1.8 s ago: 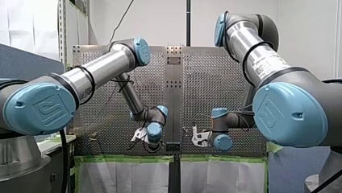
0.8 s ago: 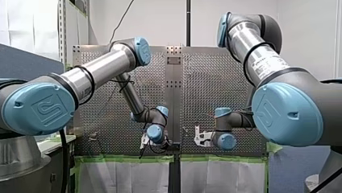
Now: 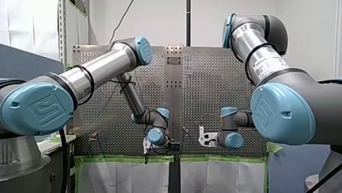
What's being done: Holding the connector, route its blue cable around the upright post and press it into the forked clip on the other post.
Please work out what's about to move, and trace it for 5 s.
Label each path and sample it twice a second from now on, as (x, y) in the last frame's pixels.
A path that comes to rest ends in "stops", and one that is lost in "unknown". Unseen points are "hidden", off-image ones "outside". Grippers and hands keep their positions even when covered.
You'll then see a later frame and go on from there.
blue cable with connector: (161, 139) (162, 138) (164, 136) (166, 136) (167, 135) stops
robot's left gripper: (169, 145) (171, 143) (175, 142) (176, 138) (178, 138) (178, 137) (176, 136) (176, 135) (178, 134) (175, 134) (176, 136)

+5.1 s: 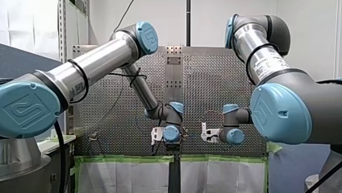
robot's right gripper: (211, 134) (211, 134) (211, 134) (211, 134) (212, 134) (214, 134) (215, 133) stops

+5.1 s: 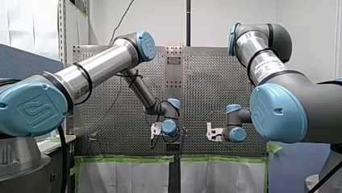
robot's left gripper: (174, 132) (174, 133) (175, 136) (177, 135) (178, 130) (180, 132) (181, 132) (177, 131) (174, 136) (174, 139) (174, 139)
robot's right gripper: (217, 134) (217, 134) (217, 134) (217, 134) (217, 134) (217, 135) (217, 135) (216, 136) (215, 136) (212, 131) (210, 124)

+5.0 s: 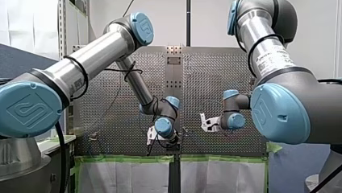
robot's left gripper: (174, 139) (173, 141) (174, 137) (173, 137) (172, 136) (175, 134) (176, 134) (177, 135) (178, 136) (178, 135) (178, 133)
robot's right gripper: (210, 124) (207, 124) (206, 123) (205, 123) (206, 123) (210, 130) (213, 129) (214, 130) stops

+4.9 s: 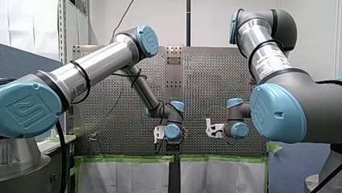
robot's left gripper: (178, 134) (178, 133) (177, 133) (177, 134) (175, 131) (174, 130) (174, 128) (175, 130) (177, 134) (178, 131) (177, 134)

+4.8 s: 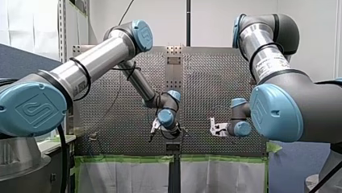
robot's left gripper: (178, 133) (178, 132) (180, 134) (180, 132) (179, 132) (181, 128) (178, 118) (175, 109) (171, 100) (166, 92) (161, 90)
robot's right gripper: (220, 129) (220, 129) (220, 129) (219, 129) (219, 130) (220, 130) (220, 130) (221, 130) (227, 130) stops

